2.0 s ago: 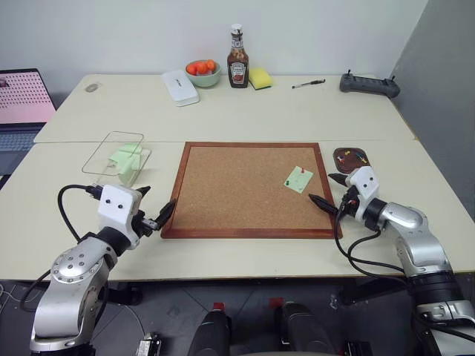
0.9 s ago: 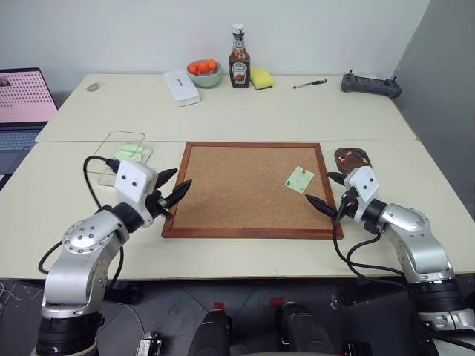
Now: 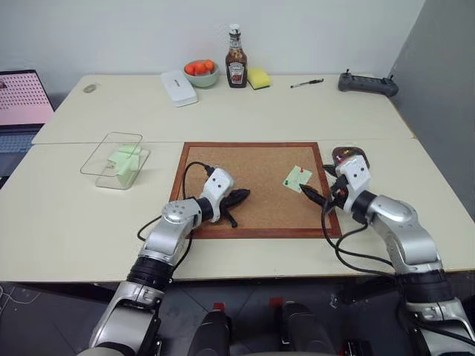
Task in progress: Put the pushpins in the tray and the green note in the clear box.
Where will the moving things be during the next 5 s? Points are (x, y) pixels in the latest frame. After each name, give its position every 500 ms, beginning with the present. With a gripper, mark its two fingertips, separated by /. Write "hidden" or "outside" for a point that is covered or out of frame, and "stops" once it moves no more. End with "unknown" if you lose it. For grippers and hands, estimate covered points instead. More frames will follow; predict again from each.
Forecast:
red pushpin: (303, 171) hidden (303, 171) (303, 168) (301, 163) (327, 150) (342, 157) stops
right gripper: (299, 185)/(322, 166) (297, 167)/(315, 159) (299, 171)/(307, 166) (300, 168)/(303, 166) (299, 162)/(302, 161) (324, 149)/(327, 147) (340, 158)/(343, 155) (343, 148)/(351, 146) (346, 157)/(358, 140) (295, 192)/(312, 177) (298, 192)/(305, 185)

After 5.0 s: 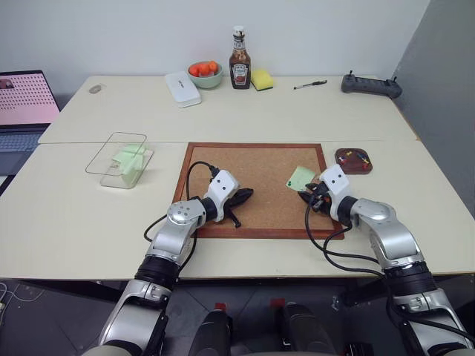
white pushpin: (301, 188) (302, 188) (299, 184) (313, 176) (348, 162) hidden hidden (349, 159) stops
right gripper: (298, 192)/(305, 185) (300, 191)/(304, 187) (297, 185)/(301, 182) (311, 178)/(315, 174) (347, 164)/(350, 160) (344, 165)/(347, 160) (341, 158)/(357, 145) (286, 193)/(303, 177) (286, 188)/(298, 179) (287, 186)/(290, 182) (289, 188)/(292, 184)

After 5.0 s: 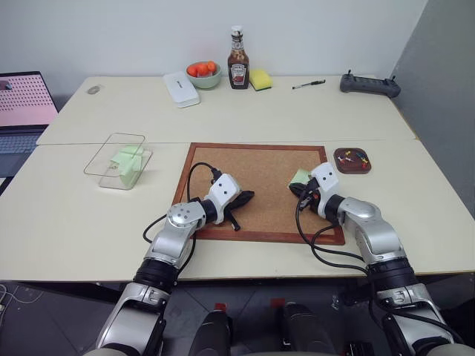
green pushpin: (291, 186) (283, 181) (276, 180) (268, 184) (264, 186) (262, 185) (261, 179) (259, 173) hidden hidden hidden
green paper note: (303, 182) (294, 177) (286, 172) (275, 171) (271, 173) (270, 173) (267, 175) (264, 176) (259, 177) (258, 171) (259, 169)
left gripper: (254, 191)/(255, 194) (248, 185)/(252, 188) (241, 176)/(248, 180) (245, 171)/(258, 174) (266, 162)/(278, 163) (272, 165)/(279, 167) (269, 168)/(274, 170) (266, 171)/(269, 172) (261, 170)/(264, 171) (261, 163)/(263, 164) (262, 161)/(264, 162)
right gripper: (289, 188)/(292, 184) (281, 182)/(283, 179) (274, 181)/(276, 178) (265, 185)/(266, 182) (261, 188)/(262, 184) (259, 187)/(260, 183) (258, 181)/(259, 177) (257, 175)/(258, 171) (304, 157)/(307, 154) (335, 157)/(338, 154) (340, 160)/(352, 153)

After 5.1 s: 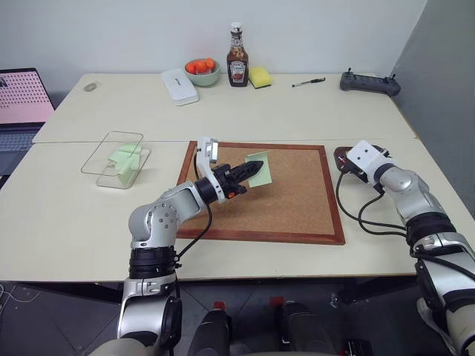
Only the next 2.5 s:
green paper note: (259, 169) (196, 151) (115, 142) (113, 154) (120, 159) hidden
left gripper: (262, 161)/(264, 162) (199, 141)/(202, 143) (116, 133)/(119, 136) (100, 140)/(111, 142) (119, 141)/(139, 146) (162, 143)/(179, 156)
right gripper: (340, 160)/(355, 153) (308, 161)/(324, 143) (244, 171)/(261, 141) (233, 173)/(250, 142) (248, 178)/(264, 149) (271, 184)/(288, 159)

